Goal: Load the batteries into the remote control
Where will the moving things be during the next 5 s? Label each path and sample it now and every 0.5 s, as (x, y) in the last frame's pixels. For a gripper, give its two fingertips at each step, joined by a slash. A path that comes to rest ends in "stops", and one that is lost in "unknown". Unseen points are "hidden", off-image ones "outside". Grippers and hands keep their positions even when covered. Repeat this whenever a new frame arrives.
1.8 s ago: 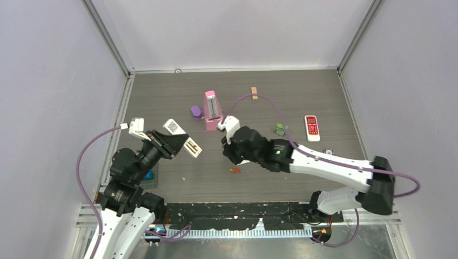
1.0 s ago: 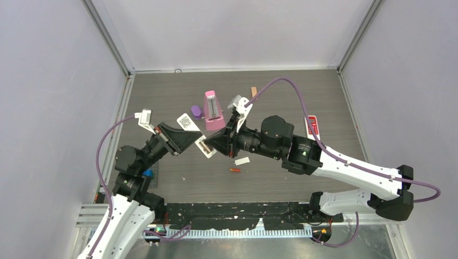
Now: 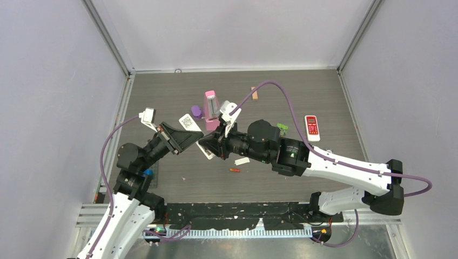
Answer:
robot's right gripper: (200, 140)/(201, 139) (199, 143)/(200, 141) (195, 148)/(203, 137) (196, 141)/(214, 127) (197, 143)/(211, 137) (197, 141)/(207, 138) (198, 140)/(203, 138) (196, 140)/(204, 138) (217, 130)/(228, 128) (212, 149)/(220, 140) (207, 151)/(211, 145)

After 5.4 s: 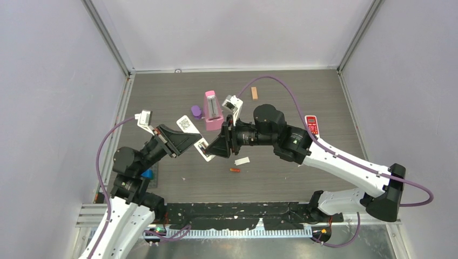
white remote control: (195, 138) (196, 138) (191, 140) (187, 142) (187, 145) (186, 144) (188, 141) (191, 139) (194, 140) (197, 141) (198, 142)
dark battery: (203, 150) (204, 151) (199, 152) (195, 153) (195, 155) (194, 154) (195, 151) (198, 150) (200, 151) (203, 151) (205, 151)
orange-red battery: (235, 170) (235, 170) (235, 170) (235, 170) (235, 170) (235, 170) (232, 166) (228, 161) (219, 156) (210, 152) (206, 150)
robot's left gripper: (200, 132)/(201, 133) (201, 133)/(201, 134) (197, 134)/(198, 134) (189, 138)/(191, 137) (188, 141)/(190, 140) (188, 141)/(190, 139) (187, 137)/(189, 135) (194, 134)/(195, 133) (200, 136)/(201, 136) stops
robot's right gripper: (205, 151)/(209, 146) (206, 150)/(208, 147) (211, 142)/(221, 134) (227, 152)/(241, 156) (226, 161)/(237, 156) (236, 172)/(241, 164) (235, 171)/(236, 169) (225, 155)/(226, 154) (207, 142)/(208, 140) (209, 153)/(210, 152) (208, 151)/(210, 150)

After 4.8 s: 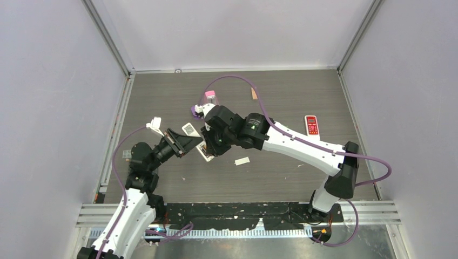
robot's right gripper: (209, 152)/(210, 151) (208, 152)/(210, 150) (206, 152)/(212, 148) (207, 144)/(220, 137) (209, 141)/(220, 136) (204, 144)/(214, 140) (203, 147)/(211, 143) (200, 147)/(212, 142) (206, 144)/(217, 141) (207, 145)/(217, 142) (207, 144)/(213, 142)

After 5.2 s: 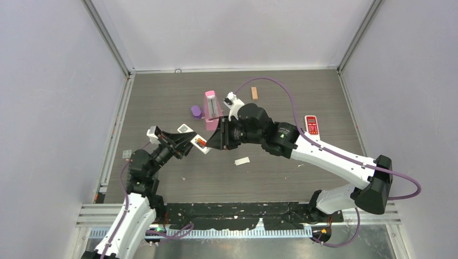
white remote control: (194, 139) (194, 139) (195, 138) (195, 138) (196, 137) (196, 137) (198, 139) (203, 143) (204, 146) (201, 146) (197, 146)
dark battery: (200, 145) (201, 146) (202, 148) (202, 149) (203, 148) hidden hidden hidden (214, 160) (208, 154) (205, 153)
orange-red battery: (202, 143) (203, 145) (204, 147) (205, 147) (205, 147) hidden (208, 152) (213, 156) (215, 158) (211, 153) (206, 152)
robot's right gripper: (208, 143)/(211, 143) (207, 142)/(216, 141) (208, 145)/(217, 142) (205, 149)/(211, 147) (202, 149)/(213, 146) (197, 149)/(205, 145) (196, 151)/(198, 150) (205, 157)/(206, 156) (205, 160)/(206, 160) (225, 136)/(230, 133) (243, 153)/(248, 142)

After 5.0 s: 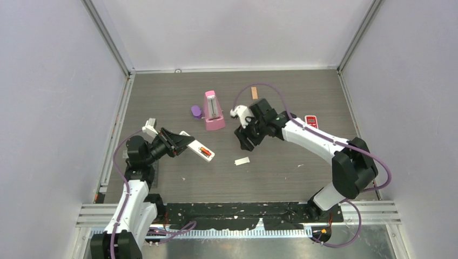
white remote control: (197, 146) (195, 145) (193, 145) (192, 145) (194, 150) (197, 157) (203, 161) stops
dark battery: (205, 153) (203, 151) (201, 150) (200, 151) (202, 156) (205, 162) (211, 166) stops
orange-red battery: (206, 152) (204, 150) (202, 149) (201, 149) (203, 154) (206, 162) (212, 164) stops
robot's left gripper: (193, 139)/(193, 137) (191, 140)/(191, 137) (189, 139)/(189, 137) (188, 139)/(188, 137) (188, 141)/(188, 139) (191, 150)/(192, 148) (199, 155)/(200, 153) (192, 161)/(198, 151) (188, 157)/(192, 146) (184, 164)/(193, 154) (192, 163)/(203, 156)
robot's right gripper: (242, 148)/(249, 139) (247, 165)/(247, 154) (244, 161)/(243, 150) (244, 160)/(243, 156) (243, 163)/(243, 158) (241, 158)/(245, 151) (240, 157)/(248, 148) (239, 158)/(247, 148) (241, 161)/(246, 150) (242, 161)/(244, 153) (241, 159)/(243, 154)

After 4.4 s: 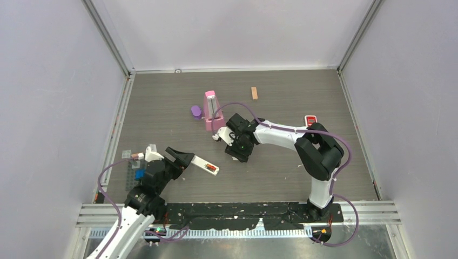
white battery cover: (240, 158) (238, 156) (237, 154) (233, 154) (226, 158) hidden hidden hidden (220, 139) stops
robot's left gripper: (184, 163)/(192, 153) (191, 163)/(201, 156) (200, 159)/(209, 153) (211, 157)/(217, 153) (218, 156)/(222, 152) (222, 154)/(222, 153) (222, 150)/(222, 150) (217, 137)/(217, 137) (215, 135)/(215, 134) stops
robot's right gripper: (242, 161)/(245, 152) (241, 159)/(243, 154) (242, 158)/(244, 154) (235, 156)/(238, 152) (227, 161)/(229, 157) (225, 162)/(227, 156) (225, 154)/(238, 144) (225, 137)/(230, 139) (223, 134)/(225, 137) (227, 136)/(232, 139) (222, 139)/(225, 141)

